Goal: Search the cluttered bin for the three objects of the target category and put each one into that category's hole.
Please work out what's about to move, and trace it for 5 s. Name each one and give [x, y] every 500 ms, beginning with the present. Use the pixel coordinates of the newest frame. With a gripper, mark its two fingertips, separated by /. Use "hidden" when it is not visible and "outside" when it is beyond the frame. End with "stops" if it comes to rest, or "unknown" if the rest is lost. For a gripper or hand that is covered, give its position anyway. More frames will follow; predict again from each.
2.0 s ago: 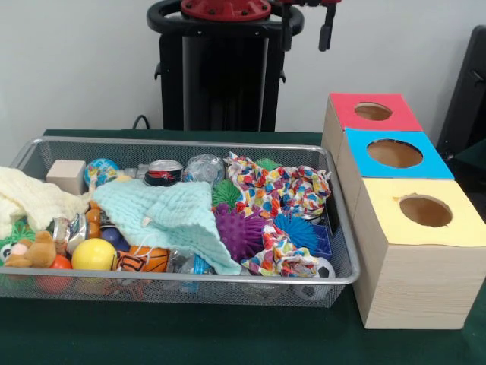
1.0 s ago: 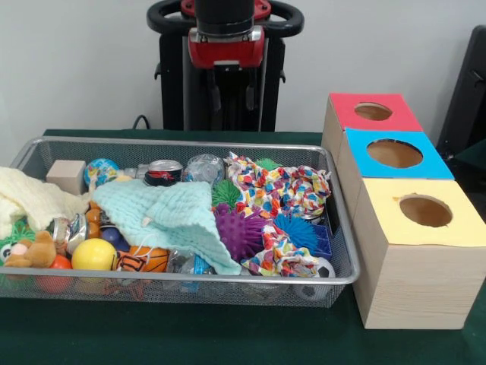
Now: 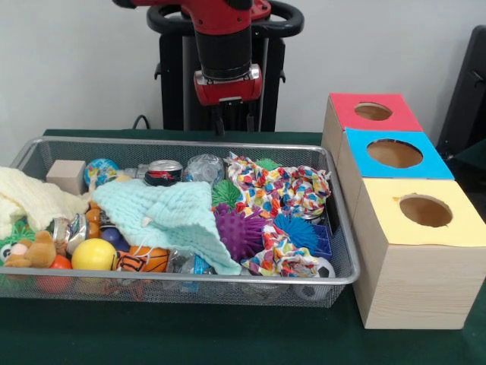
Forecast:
gripper: [246, 132]/[223, 136] [249, 134]/[226, 138] [251, 124]/[227, 129] [246, 130]/[221, 135] [239, 143]/[212, 146] [219, 155]/[190, 158] [187, 168]/[157, 170] [181, 172]/[151, 174] [199, 166]/[170, 168] [207, 168]/[178, 170] [200, 179]/[172, 180]

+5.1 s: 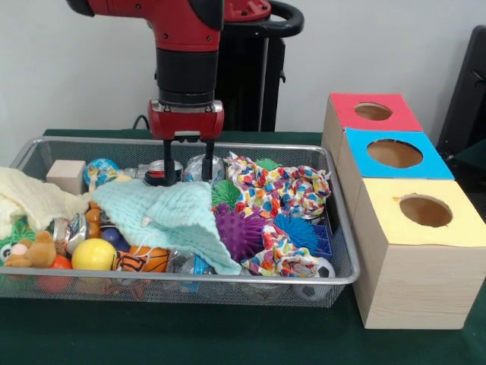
gripper: [199, 179]/[172, 181] [213, 166]/[188, 167] [222, 148]/[199, 149] [220, 152]/[197, 153] [221, 154]/[198, 155] [216, 153]/[193, 153] [213, 149]/[189, 149] [219, 153]/[196, 153] [220, 158]/[197, 159] [219, 162]/[198, 163] [205, 163]/[205, 163]

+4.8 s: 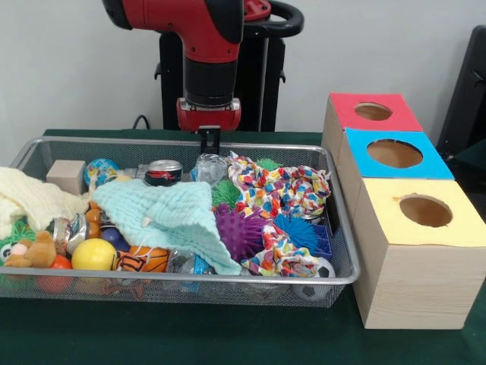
crushed clear plastic bottle: [209, 171] [208, 171] [209, 170] [209, 170] [209, 170] [209, 170] [209, 171] [210, 172] [219, 180] stops
gripper: [214, 163]/[202, 163] [205, 163]/[205, 163] [211, 162]/[211, 162] [222, 154]/[222, 154] [229, 152]/[229, 152] [245, 154]/[220, 155] [234, 157]/[209, 159] [225, 157]/[199, 158] [239, 172]/[214, 175] [248, 191]/[223, 193] [252, 198]/[228, 201]

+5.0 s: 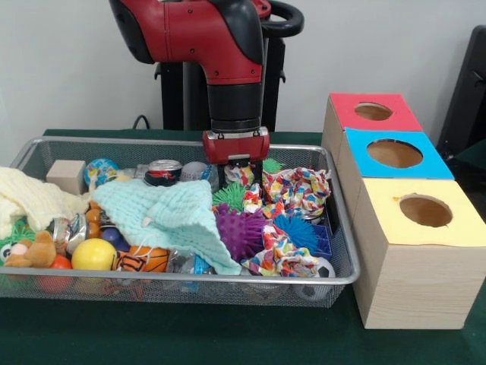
crushed clear plastic bottle: [216, 181] [217, 180] [217, 180] [214, 177] [205, 162] [206, 159] [217, 168] [216, 167] [213, 163] stops
green spiky toy with eyes: [232, 202] [233, 201] [234, 201] [232, 198] [225, 182] [223, 164] [230, 149] [238, 148] [232, 183] [231, 199] [231, 199]
crumpled polka-dot paper: [261, 192] [264, 193] [265, 193] [263, 190] [257, 172] [258, 155] [269, 144] [278, 142] [261, 165] [257, 177] [257, 178]
gripper: [251, 198]/[227, 201] [251, 198]/[227, 201] [238, 200]/[238, 200] [237, 200]/[237, 200] [232, 182]/[232, 182] [224, 141]/[224, 141] [236, 130]/[236, 130] [242, 129]/[242, 129] [265, 129]/[239, 132] [270, 131]/[243, 135] [271, 132]/[244, 137]

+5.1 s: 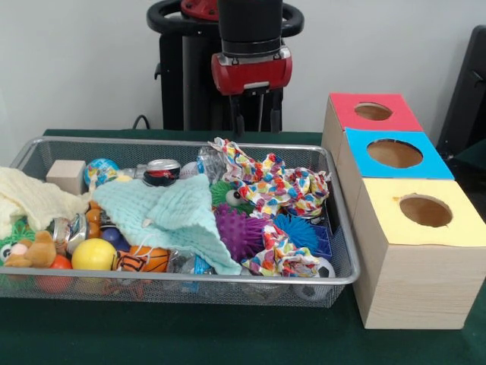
gripper: [269, 133]/[242, 137] [245, 146]/[219, 150] [235, 146]/[210, 149] [229, 136]/[206, 138] [226, 138]/[204, 140] [225, 136]/[203, 138] [213, 123]/[190, 124] [212, 122]/[189, 123] [219, 126]/[196, 128] [224, 135]/[201, 138] [227, 142]/[204, 145]

